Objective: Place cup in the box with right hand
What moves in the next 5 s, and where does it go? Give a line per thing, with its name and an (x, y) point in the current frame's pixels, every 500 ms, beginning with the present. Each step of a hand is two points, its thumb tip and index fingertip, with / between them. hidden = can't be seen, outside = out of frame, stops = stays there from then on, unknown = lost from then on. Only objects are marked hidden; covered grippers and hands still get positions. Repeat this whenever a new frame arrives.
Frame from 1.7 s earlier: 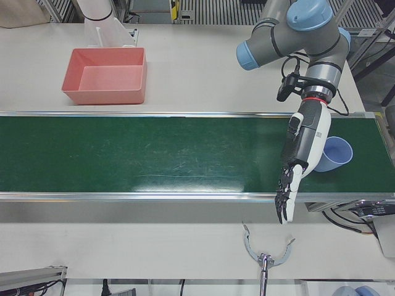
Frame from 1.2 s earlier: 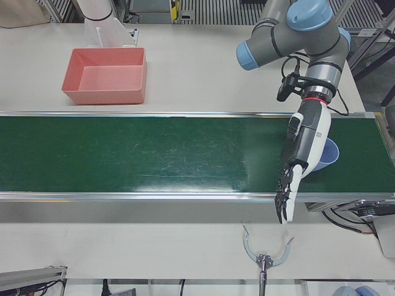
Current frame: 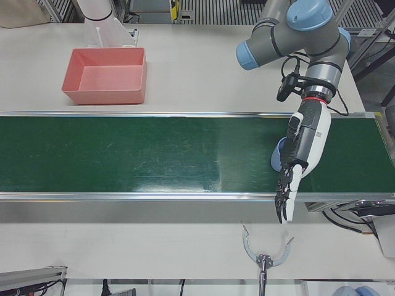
blue plastic cup: (288, 154) (275, 154) (263, 154) (250, 154) (236, 153) (222, 153) (209, 153) (196, 153) (182, 153) (169, 153) (155, 153)

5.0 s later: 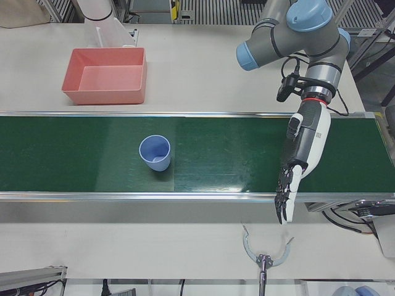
blue plastic cup: (156, 153) (142, 153) (129, 152) (115, 152) (101, 152) (87, 152) (74, 152) (61, 152) (48, 152) (35, 152) (24, 152)

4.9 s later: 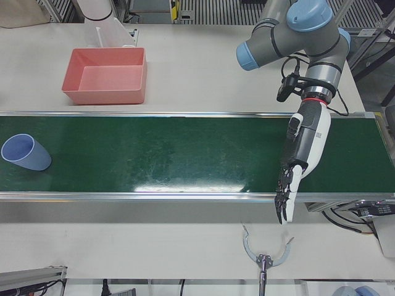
blue plastic cup: (26, 152) (17, 153) (9, 154) (1, 154) hidden hidden hidden hidden hidden hidden hidden

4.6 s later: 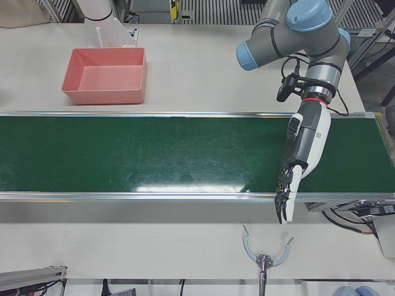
blue plastic cup: hidden hidden hidden hidden hidden hidden (63, 52) (64, 50) (67, 48) (67, 47) (79, 58)
left robot hand: outside outside outside outside outside outside (69, 36)/(78, 59) (66, 31)/(80, 59) (59, 21)/(84, 59) (58, 23)/(84, 58) (42, 25)/(67, 57)

